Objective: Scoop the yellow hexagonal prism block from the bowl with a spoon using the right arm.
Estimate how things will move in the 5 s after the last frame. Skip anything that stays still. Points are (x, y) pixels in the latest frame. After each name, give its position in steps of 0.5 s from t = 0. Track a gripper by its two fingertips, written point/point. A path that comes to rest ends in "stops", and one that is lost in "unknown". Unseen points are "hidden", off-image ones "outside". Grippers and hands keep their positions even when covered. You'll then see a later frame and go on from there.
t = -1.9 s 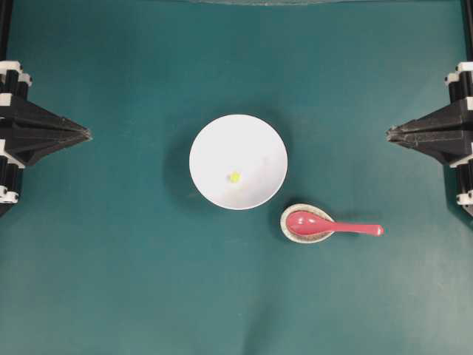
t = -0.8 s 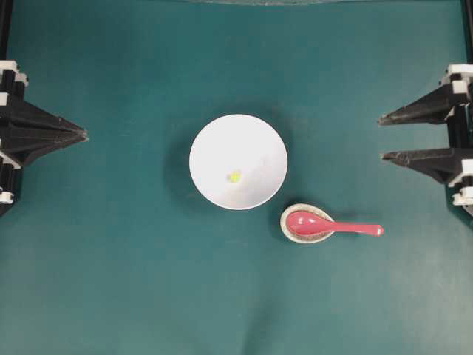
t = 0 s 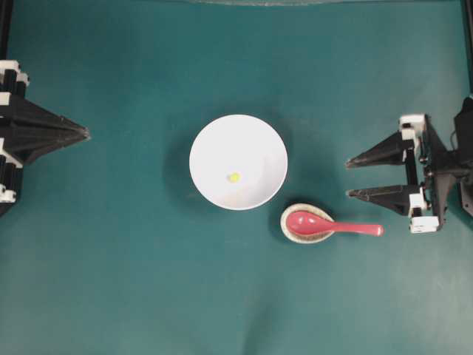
red soup spoon: (330, 226) (330, 226) (330, 226) (330, 226) (330, 226) (330, 226) (329, 225) (326, 220) (315, 209) (303, 172) (295, 149)
robot's left gripper: (81, 130)/(80, 137) (82, 121)/(81, 129) (83, 121)/(83, 129) (84, 122)/(83, 130) (84, 122)/(83, 130) (84, 122)/(84, 130) (85, 123)/(85, 131) (87, 125)/(86, 132) (94, 128)/(93, 135) stops
robot's right gripper: (358, 200)/(353, 152) (344, 240)/(340, 195) (344, 250)/(342, 206) (348, 247)/(347, 204) (348, 245)/(347, 205) (348, 242)/(347, 208) (349, 237)/(348, 212) (348, 238)/(348, 213) (338, 225)/(338, 198) (325, 183)/(324, 155) (319, 155)/(318, 126)

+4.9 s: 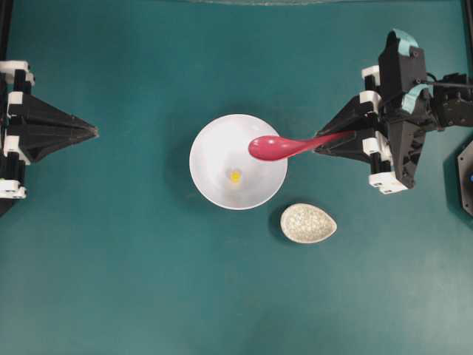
red soup spoon: (296, 146) (288, 160) (279, 169) (277, 171) (295, 189) (330, 226) (326, 224) (324, 222) (321, 225) (325, 226) (329, 226)
robot's right gripper: (321, 156)/(321, 128) (318, 170)/(315, 143) (304, 173)/(300, 153) (297, 170)/(294, 151) (326, 188)/(322, 167) (356, 228)/(352, 207) (348, 227)/(345, 208) (345, 227)/(343, 204) (345, 236)/(342, 196) (328, 224)/(327, 183) (340, 234)/(339, 194)

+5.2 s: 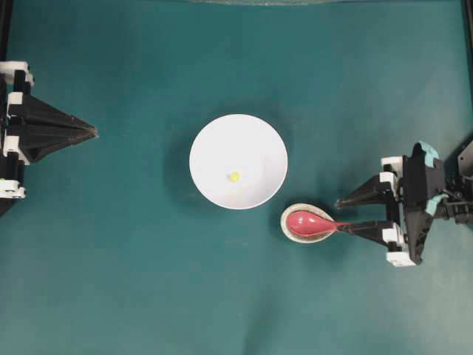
robot's right gripper: (342, 236)/(341, 196) (347, 242)/(347, 202) (347, 242)/(347, 202) (350, 244)/(350, 204) (351, 242)/(351, 205) (351, 240)/(351, 207) (352, 236)/(352, 213) (352, 246)/(351, 208) (349, 244)/(349, 206) (348, 239)/(348, 205) (348, 234)/(348, 209)

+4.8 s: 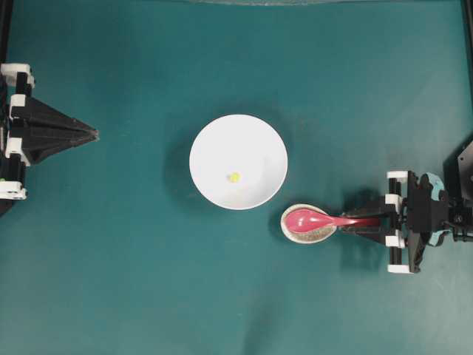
red soup spoon: (327, 221) (328, 223) (328, 225) (328, 225) (328, 225) (328, 225) (328, 225) (328, 225) (330, 225) (323, 206) (316, 188)
robot's right gripper: (348, 234)/(348, 209) (347, 236)/(347, 208) (349, 242)/(349, 203) (347, 242)/(348, 203) (348, 244)/(348, 206) (348, 239)/(348, 210) (348, 239)/(348, 211) (348, 237)/(348, 213) (350, 238)/(349, 214) (355, 233)/(354, 208) (341, 205)/(341, 179)

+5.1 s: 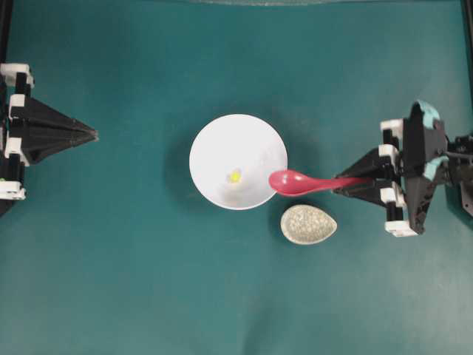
red soup spoon: (315, 183) (304, 163) (283, 165) (276, 160) (273, 159) (272, 164) (269, 171) (262, 171) (247, 165) (237, 160) (241, 156)
yellow hexagonal block: (234, 177) (234, 177) (234, 177) (234, 177) (234, 177) (234, 177) (234, 176) (231, 174) (221, 161) (221, 154) (240, 168)
robot's right gripper: (339, 199)/(339, 173) (333, 174)/(332, 149) (314, 171)/(311, 146) (301, 175)/(299, 152) (309, 165)/(309, 142) (303, 167)/(303, 144) (297, 176)/(297, 153) (292, 178)/(292, 155) (273, 174)/(273, 152) (260, 169)/(261, 146) (265, 161)/(266, 136)

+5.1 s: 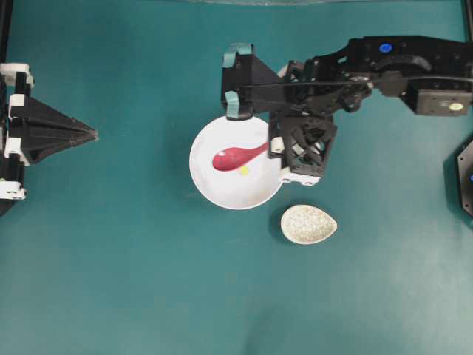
red soup spoon: (242, 155) (272, 157) (284, 158) (284, 159) (278, 161) (275, 163) (267, 165) (258, 163) (248, 159) (236, 155) (228, 154)
yellow hexagonal block: (244, 170) (244, 170) (244, 170) (244, 170) (244, 170) (243, 170) (237, 167) (228, 164) (220, 160) (210, 156) (205, 155)
robot's right gripper: (270, 160)/(270, 135) (305, 162)/(304, 138) (312, 160)/(313, 135) (308, 164)/(308, 141) (301, 165)/(302, 142) (297, 166)/(297, 143) (288, 167)/(288, 145) (275, 165)/(276, 143) (269, 162)/(270, 140) (257, 159)/(259, 136) (249, 158)/(250, 135)

